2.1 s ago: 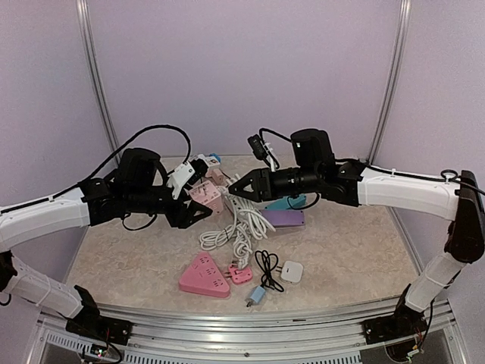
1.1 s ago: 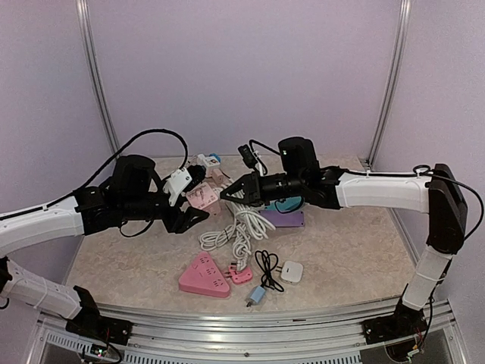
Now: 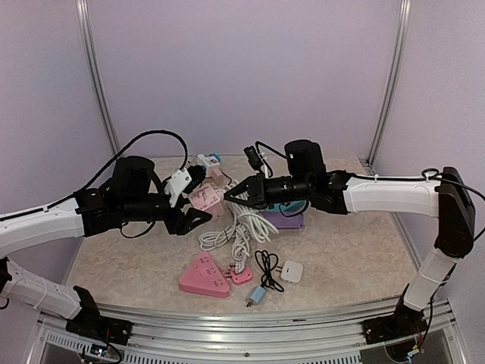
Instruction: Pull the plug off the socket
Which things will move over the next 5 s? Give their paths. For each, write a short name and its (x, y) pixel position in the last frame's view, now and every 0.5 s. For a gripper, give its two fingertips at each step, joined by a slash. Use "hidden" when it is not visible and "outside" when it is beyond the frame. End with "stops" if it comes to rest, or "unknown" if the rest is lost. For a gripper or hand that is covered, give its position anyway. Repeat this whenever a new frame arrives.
robot's right gripper: (226, 196)/(229, 198) (227, 193)/(230, 195) (229, 195)/(232, 197) (229, 194)/(232, 196) (230, 192)/(234, 193) (231, 195)/(234, 197) (231, 193)/(234, 195) (231, 193)/(236, 193) stops

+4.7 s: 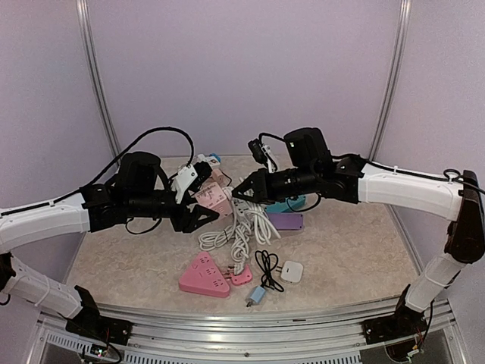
white plug with thick cord: (231, 192) (230, 191) (234, 194) (234, 192) (237, 192) (240, 192) stops
robot's right gripper: (234, 193)/(238, 194) (234, 193)/(238, 193) (238, 196)/(241, 198) (237, 192)/(242, 192) (242, 192)/(246, 192) (245, 193)/(248, 194) (241, 189)/(245, 189) (244, 191)/(248, 192) (246, 191)/(249, 192) (242, 189)/(247, 188) (247, 190)/(250, 190)

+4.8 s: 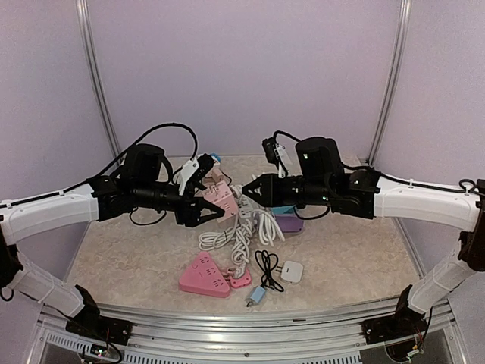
pink cube socket: (220, 200) (221, 200) (223, 199) (224, 198) (221, 200) (222, 203) (224, 213) (203, 223) (179, 241) (177, 247) (176, 247)
white plug with thick cord: (240, 190) (242, 190) (244, 189) (245, 187) (267, 185) (276, 203) (276, 223) (279, 238) stops
robot's left gripper: (215, 197)/(222, 212) (216, 196)/(223, 211) (217, 195)/(225, 209) (219, 195)/(226, 207) (217, 198)/(223, 210) (217, 201)/(225, 212) (216, 209)/(226, 216) (190, 228)/(204, 230) (169, 243)/(184, 243) (168, 249)/(184, 249) (167, 249)/(185, 249)
robot's right gripper: (245, 189)/(249, 189) (248, 191)/(251, 192) (248, 189)/(252, 189) (249, 187)/(254, 187) (272, 185)/(276, 186) (279, 203)/(283, 203) (279, 224)/(283, 224) (276, 210)/(295, 210) (280, 203)/(300, 203) stops

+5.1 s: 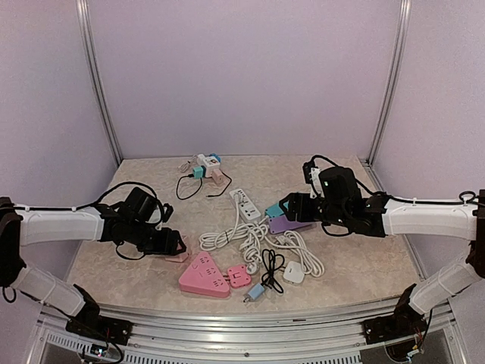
white cube socket: (211, 165) (211, 165) (211, 165) (211, 165) (211, 165) (212, 165) (213, 165) (210, 165) (209, 164) (209, 165) (218, 186)
teal plug with black cable: (199, 172) (199, 172) (199, 172) (199, 172) (199, 172) (200, 172) (203, 172) (204, 174) (201, 174) (199, 176) (203, 197)
pale pink plug: (217, 176) (217, 176) (217, 176) (217, 176) (217, 176) (219, 176) (221, 176) (221, 168) (221, 165) (222, 164) (228, 186)
robot's left gripper: (167, 249)/(185, 249) (161, 239)/(185, 239) (155, 184)/(179, 180) (166, 151)/(185, 148) (182, 161)/(197, 159) (194, 168)/(205, 167) (200, 174)/(210, 173) (202, 172)/(208, 173) (199, 178)/(204, 178) (197, 173)/(202, 171) (198, 187)/(202, 185)
robot's right gripper: (281, 203)/(301, 204) (282, 201)/(303, 202) (283, 200)/(305, 200) (286, 200)/(307, 201) (286, 202)/(306, 203) (286, 203)/(304, 204) (286, 203)/(304, 204) (287, 203)/(304, 204) (288, 203)/(306, 203) (261, 191)/(283, 188) (236, 199)/(257, 196)

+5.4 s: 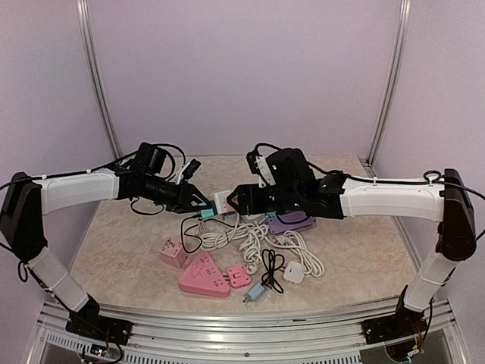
robot's right gripper: (228, 200)/(248, 199) (229, 208)/(243, 207) (230, 207)/(242, 206) (232, 208)/(240, 207) (233, 209)/(241, 207) (233, 210)/(240, 209) (231, 208)/(240, 206) (233, 210)/(241, 207) (237, 207)/(245, 205) stops

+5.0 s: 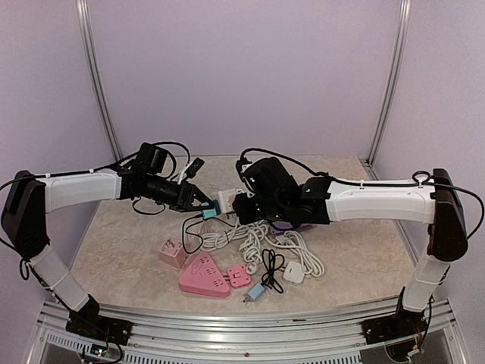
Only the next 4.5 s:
white cube socket: (228, 200) (229, 200) (228, 198) (236, 199) (244, 196) (254, 182) (260, 175) (257, 179) (252, 184) (238, 191)
teal plug with black cable: (211, 211) (211, 211) (210, 208) (207, 207) (202, 205) (193, 211) (190, 220) (193, 224) (196, 228) (196, 228)
pale pink plug: (237, 201) (238, 201) hidden hidden hidden (268, 175) (268, 178) (267, 182) (266, 186) (259, 189)
robot's left gripper: (210, 207)/(213, 206) (210, 208)/(214, 207) (208, 204)/(212, 203) (204, 205)/(208, 203) (205, 205)/(209, 203) (189, 209)/(194, 208) (188, 220)/(193, 218) (185, 221)/(196, 217) (180, 208)/(195, 205) (192, 177)/(194, 182)
robot's right gripper: (235, 205)/(244, 203) (237, 204)/(245, 202) (233, 202)/(243, 199) (245, 201)/(254, 198) (249, 201)/(259, 199) (259, 184)/(269, 182) (266, 183)/(275, 181) (265, 183)/(274, 181) (264, 190)/(273, 188) (261, 192)/(267, 189)

